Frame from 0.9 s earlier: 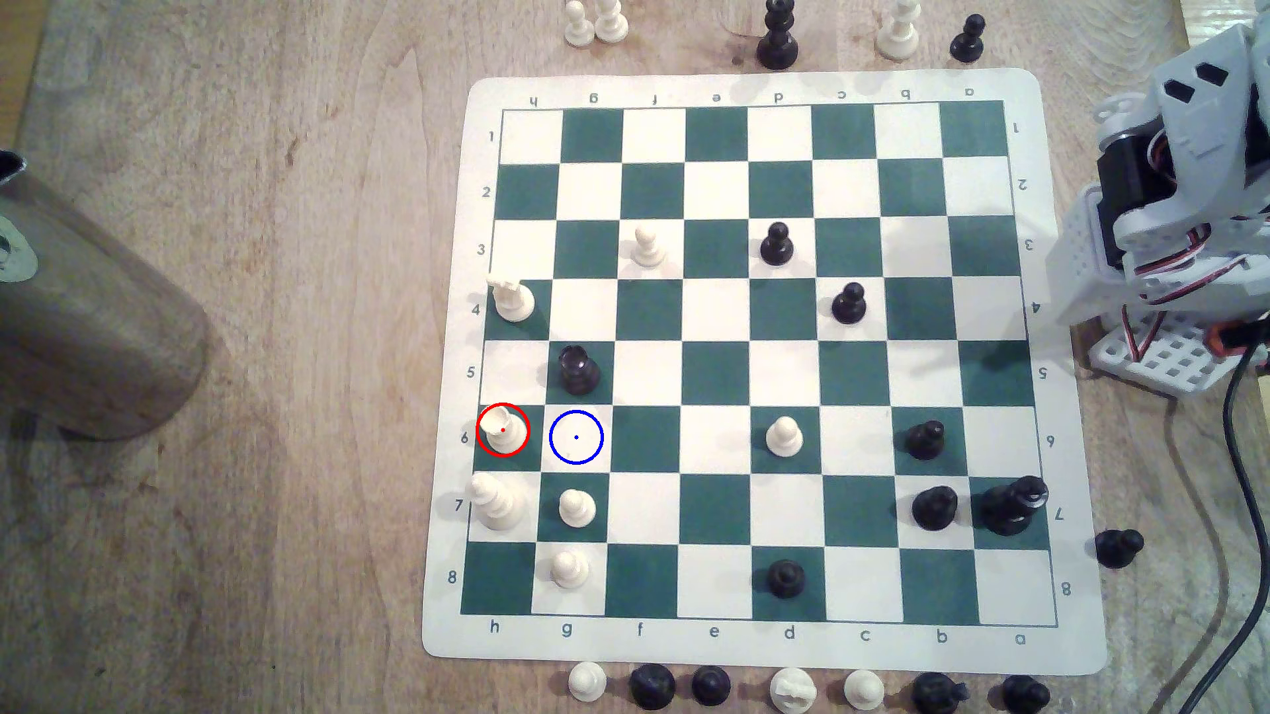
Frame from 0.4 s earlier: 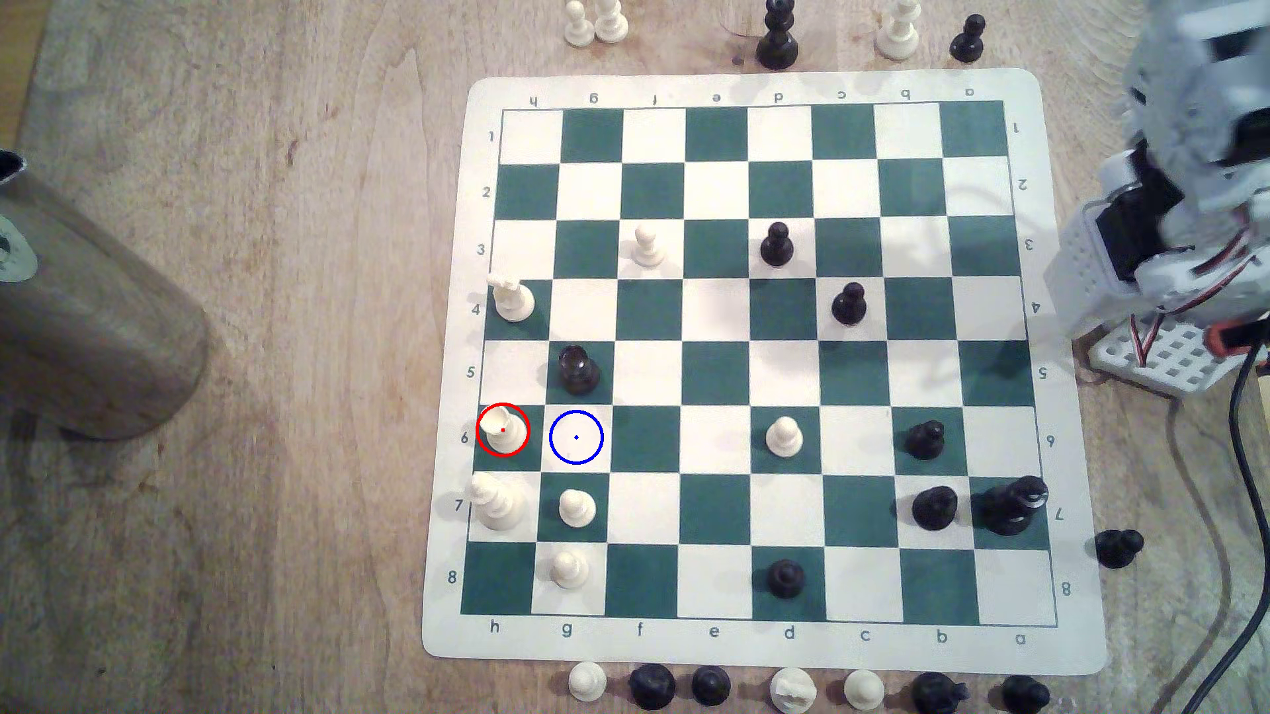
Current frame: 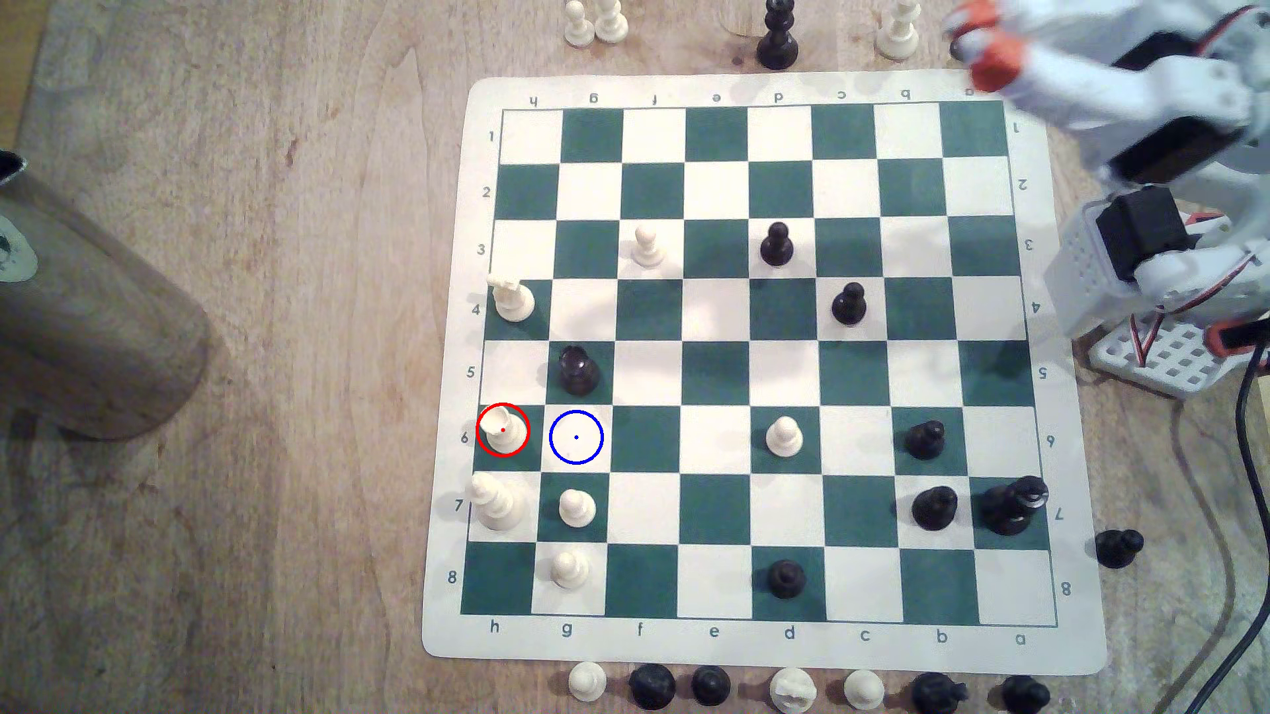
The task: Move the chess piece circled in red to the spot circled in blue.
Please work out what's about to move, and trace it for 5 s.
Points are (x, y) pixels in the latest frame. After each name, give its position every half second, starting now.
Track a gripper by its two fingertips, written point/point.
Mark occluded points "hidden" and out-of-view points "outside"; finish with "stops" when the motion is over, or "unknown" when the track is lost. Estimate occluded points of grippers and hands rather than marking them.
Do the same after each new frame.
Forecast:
gripper: (930, 93)/(930, 92) (778, 276)/(770, 254) (624, 402)/(613, 372) (502, 406)/(494, 363) (514, 434)/(508, 395) (517, 443)/(512, 407) (519, 447)/(514, 412) (515, 451)/(510, 410) (495, 433)/(491, 394) (490, 438)/(487, 407) (492, 449)/(491, 432)

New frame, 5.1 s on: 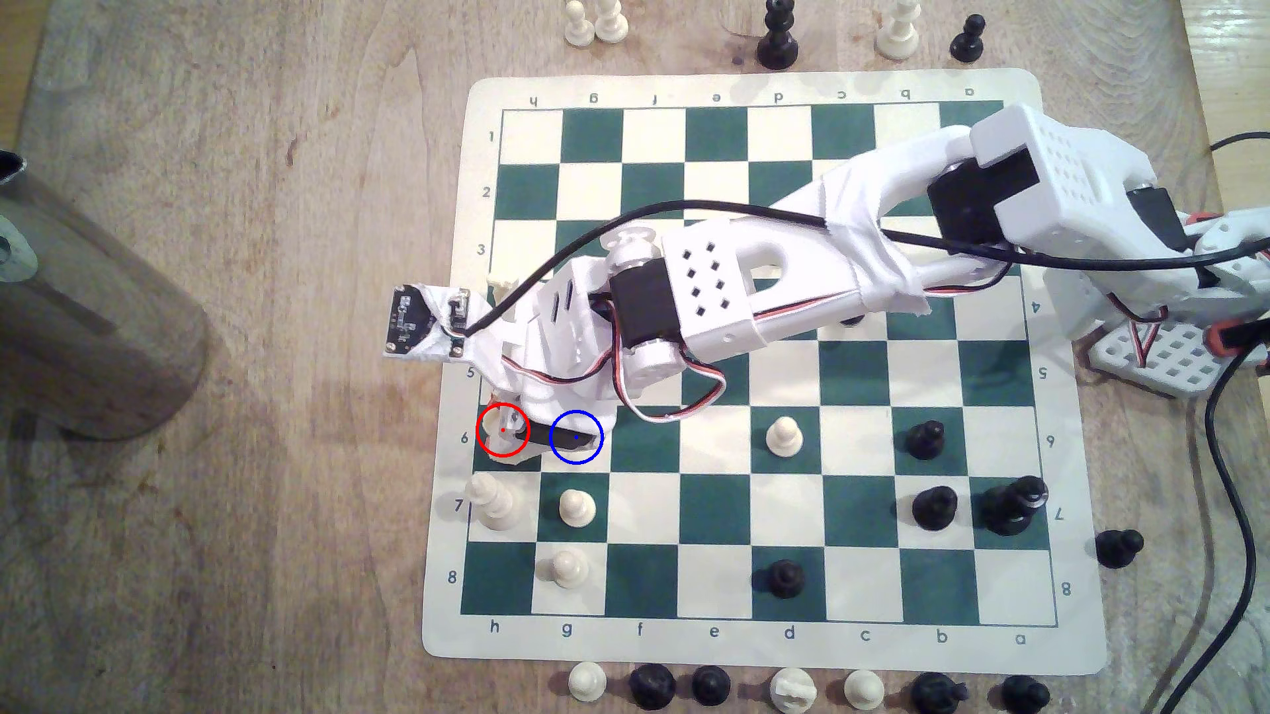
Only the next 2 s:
white chess piece: (504, 430) (496, 395) (558, 409) (569, 422) (575, 430)
gripper: (493, 449)/(492, 433) (480, 411)/(479, 393) (541, 428)/(538, 411) (552, 455)/(549, 438) (558, 446)/(555, 430)

